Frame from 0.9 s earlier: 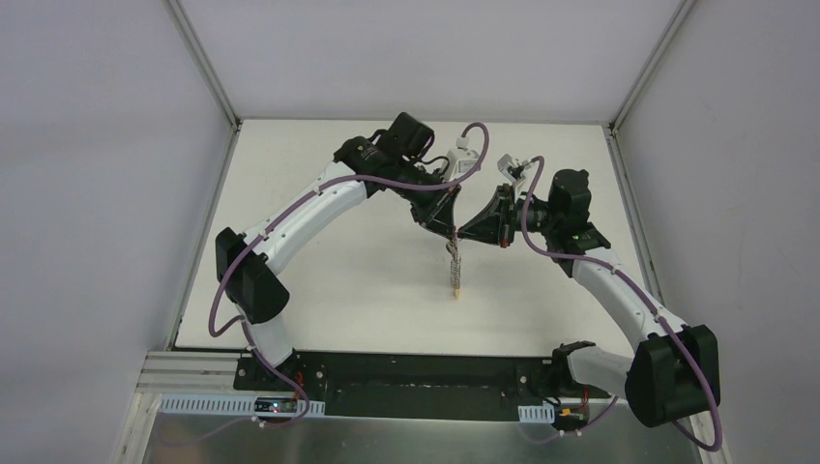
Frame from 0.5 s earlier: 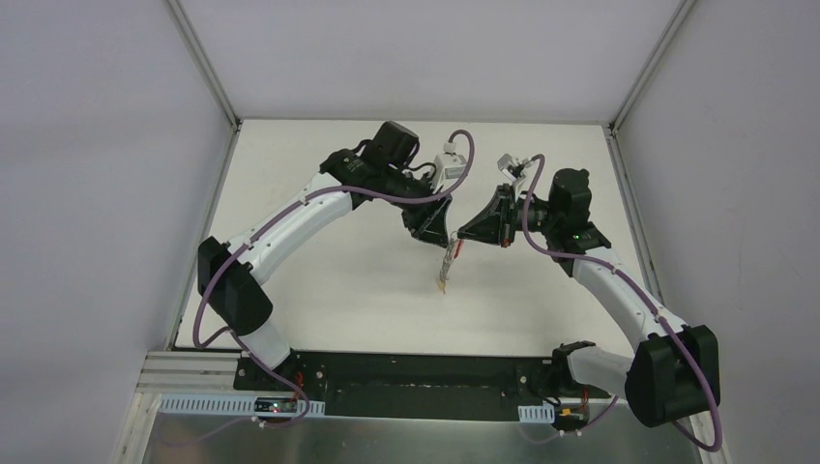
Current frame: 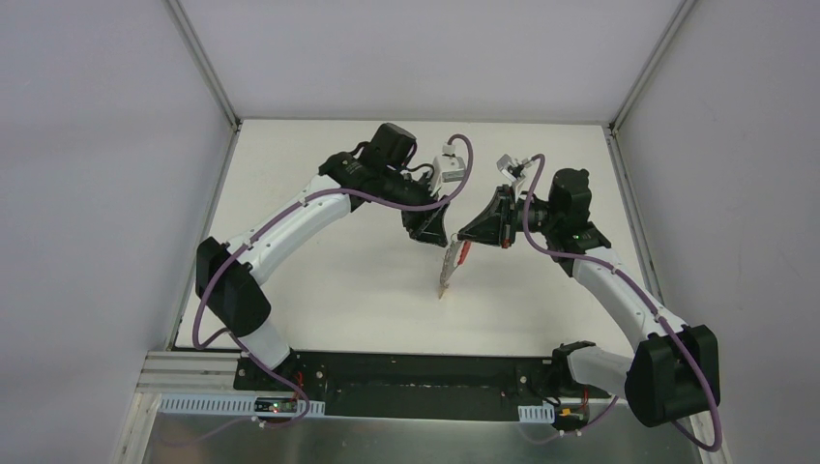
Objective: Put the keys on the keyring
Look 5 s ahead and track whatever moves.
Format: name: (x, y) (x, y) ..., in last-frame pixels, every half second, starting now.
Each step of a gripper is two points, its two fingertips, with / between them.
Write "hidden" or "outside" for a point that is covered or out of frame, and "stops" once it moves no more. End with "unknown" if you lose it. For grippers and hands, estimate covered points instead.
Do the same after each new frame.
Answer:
metal keyring holder with red handle: (452, 260) (454, 261) (457, 262) (456, 258) (458, 257) (460, 257) (459, 254) (458, 247) (457, 238) (456, 230) (436, 239)
key with yellow tag: (442, 292) (448, 292) (450, 295) (446, 291) (451, 288) (451, 286) (451, 285) (451, 272) (458, 244) (466, 216) (463, 218)
key with black tag: hidden hidden hidden (450, 249) (450, 250) (448, 253) (448, 246) (446, 235) (441, 238) (435, 241) (406, 260)
robot's left gripper: (444, 226)/(448, 242) (445, 229)/(449, 241) (453, 231)/(456, 242) (454, 238)/(457, 248) (457, 240)/(459, 246) (458, 243)/(458, 245) (452, 239)/(453, 239) (462, 217)/(462, 218) (480, 180)/(480, 180) (443, 228)/(444, 228) (413, 251)/(414, 252)
robot's right gripper: (458, 234)/(458, 234) (458, 234)/(458, 234) (458, 233)/(458, 233) (459, 233)/(459, 233) (460, 231)/(460, 231) (461, 230)/(461, 230) (461, 227)/(461, 227) (465, 221)/(466, 217) (481, 202)/(489, 194) stops

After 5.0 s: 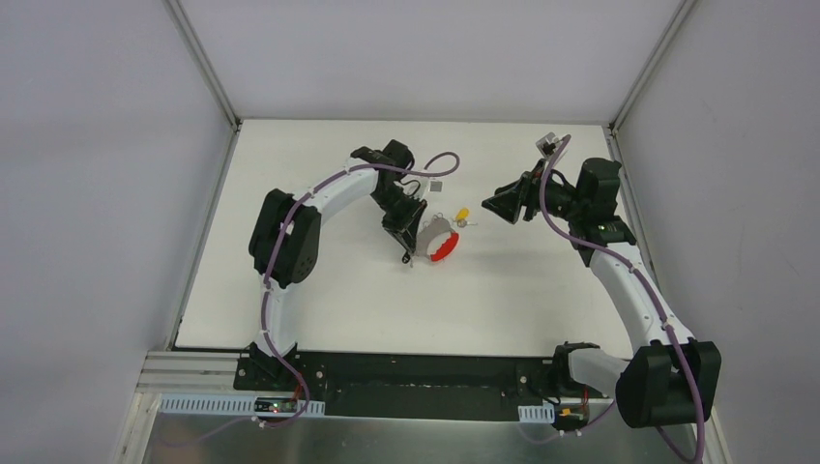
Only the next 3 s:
metal keyring holder with red handle: (437, 238) (428, 249) (422, 258) stops
key with yellow tag: (464, 218) (453, 221) (446, 224) stops
key with black tag: (407, 259) (393, 275) (387, 289) stops
robot's left gripper: (414, 250)/(415, 251) (400, 267)/(400, 268) (389, 284)/(394, 286) (375, 265)/(395, 278) (333, 211)/(363, 230) (274, 190)/(317, 203) (259, 220)/(304, 228)
robot's right gripper: (483, 201)/(495, 192) (483, 202)/(495, 191) (485, 201)/(499, 190) (487, 206)/(510, 193) (499, 198)/(529, 190) (506, 203)/(537, 195) (506, 206)/(537, 197)

